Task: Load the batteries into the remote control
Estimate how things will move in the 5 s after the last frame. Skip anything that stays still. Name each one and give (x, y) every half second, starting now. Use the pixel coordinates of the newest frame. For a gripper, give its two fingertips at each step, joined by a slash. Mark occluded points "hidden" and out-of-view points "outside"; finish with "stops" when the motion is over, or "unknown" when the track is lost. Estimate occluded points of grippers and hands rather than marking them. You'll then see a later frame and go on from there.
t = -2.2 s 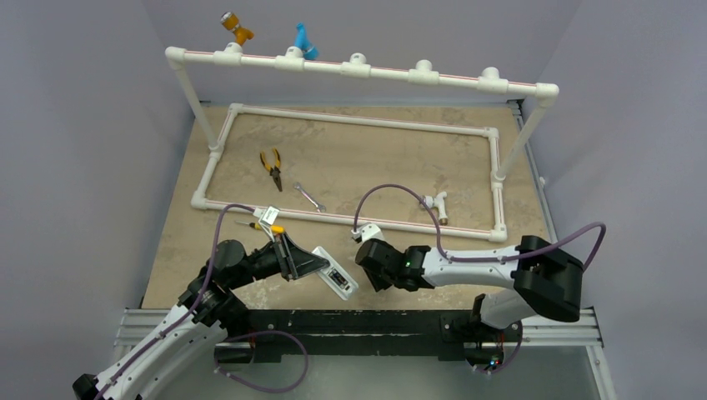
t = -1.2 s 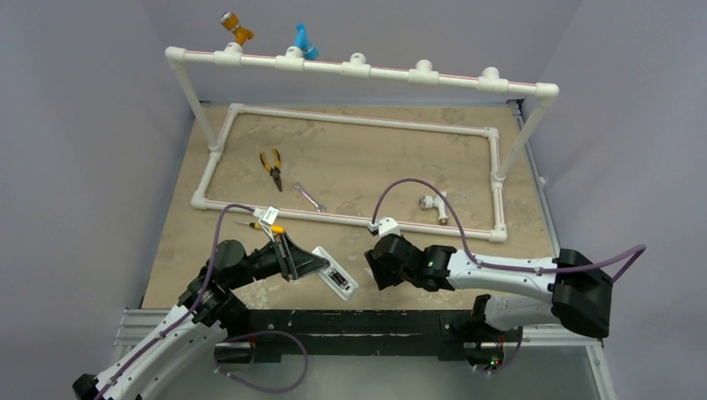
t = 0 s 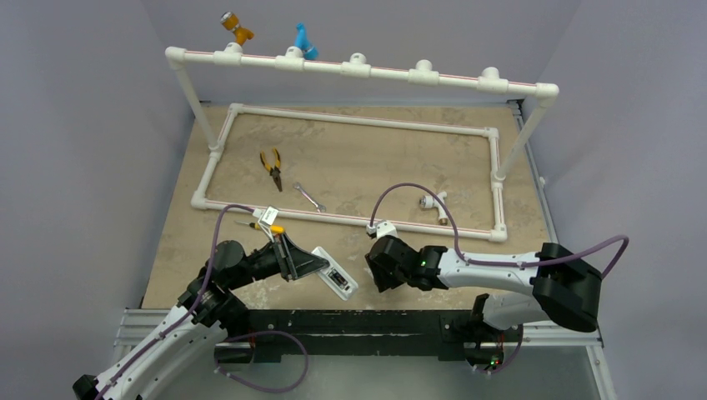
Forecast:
small grey battery cover: (373, 275) (373, 275) hidden hidden hidden hidden (363, 284) hidden hidden (364, 286) (364, 286)
robot's right gripper: (376, 281)/(389, 274) (377, 280)/(389, 273) (375, 276)/(387, 270) (375, 276)/(386, 270) (373, 278)/(384, 270) (372, 279)/(384, 271) (365, 282)/(377, 276) (356, 284)/(363, 280) (354, 288)/(367, 281) (366, 291)/(376, 286) (369, 291)/(377, 287)

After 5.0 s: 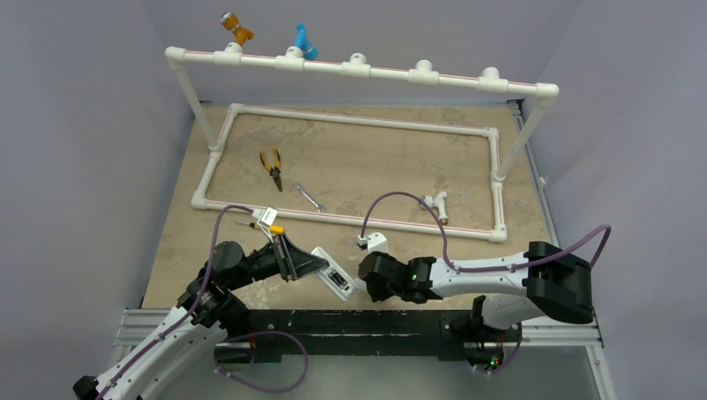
small grey battery cover: (365, 286) (363, 287) (365, 291) (367, 295) (382, 283) (384, 249) (384, 225) hidden hidden hidden (377, 233)
robot's right gripper: (369, 291)/(376, 287) (370, 291)/(376, 288) (374, 292)/(378, 289) (377, 291)/(378, 290) (393, 278)/(395, 277) (392, 225)/(393, 224) (394, 215)/(396, 214) (387, 216)/(387, 214) (378, 220)/(379, 218) (379, 219)/(380, 216) (372, 219)/(378, 208)

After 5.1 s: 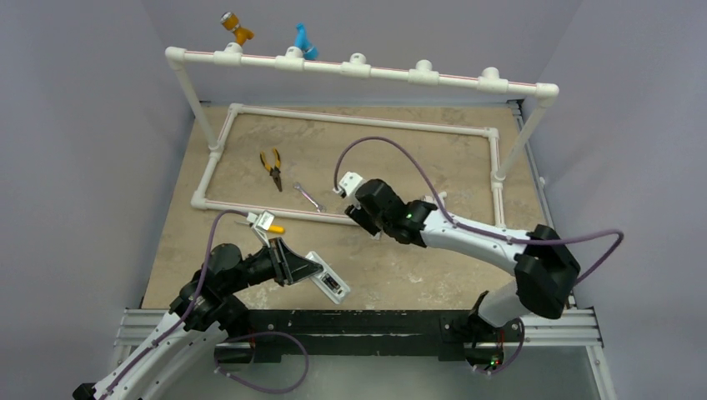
robot's right gripper: (369, 217)/(381, 202) (380, 248)/(397, 243) (374, 238)/(392, 236) (372, 236)/(388, 236) (372, 232)/(385, 232) (372, 231)/(382, 230) (372, 230)/(379, 230) (372, 230)/(377, 230) (373, 231)/(375, 231) (376, 233)/(378, 233) (386, 256)/(387, 255)

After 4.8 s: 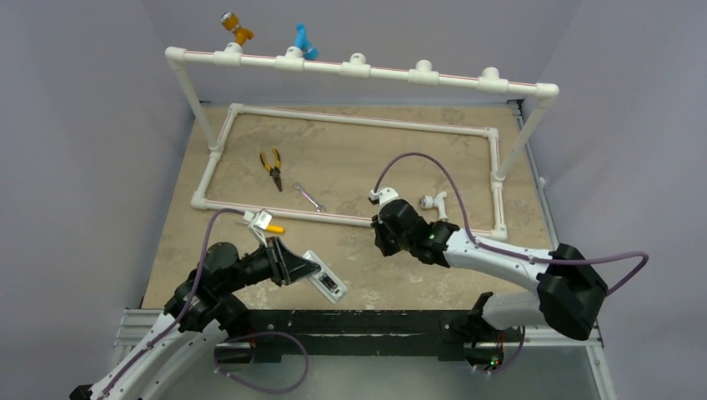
small grey battery cover: hidden hidden hidden hidden (393, 274) (391, 271) hidden hidden (392, 265) (385, 260) (374, 257)
robot's right gripper: (377, 242)/(378, 241) (392, 266)/(393, 265) (392, 272)/(399, 266) (374, 278)/(387, 268) (386, 262)/(400, 257) (391, 269)/(392, 269) (384, 281)/(385, 280) (394, 282)/(395, 281) (402, 270)/(403, 269) (395, 255)/(396, 255) (376, 247)/(377, 246)

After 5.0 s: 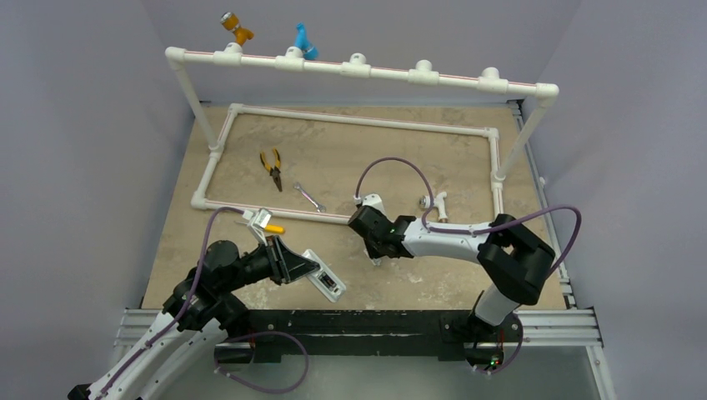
white remote control: (324, 275) (324, 275) (323, 275) (323, 275) (323, 275) (326, 272) (329, 269) (334, 266) stops
robot's left gripper: (316, 263)/(319, 264) (315, 263)/(318, 264) (315, 263)/(318, 264) (315, 264)/(318, 264) (315, 264)/(318, 264) (315, 264)/(318, 264) (319, 260)/(322, 260) (324, 254)/(326, 254) stops
robot's right gripper: (375, 247)/(376, 247) (368, 239)/(380, 233) (366, 260)/(382, 248) (369, 262)/(380, 253) (371, 260)/(379, 254) (373, 261)/(379, 257) (376, 257)/(382, 253) (377, 255)/(382, 249) (359, 268)/(364, 261) (349, 267)/(354, 260) (344, 270)/(348, 263)

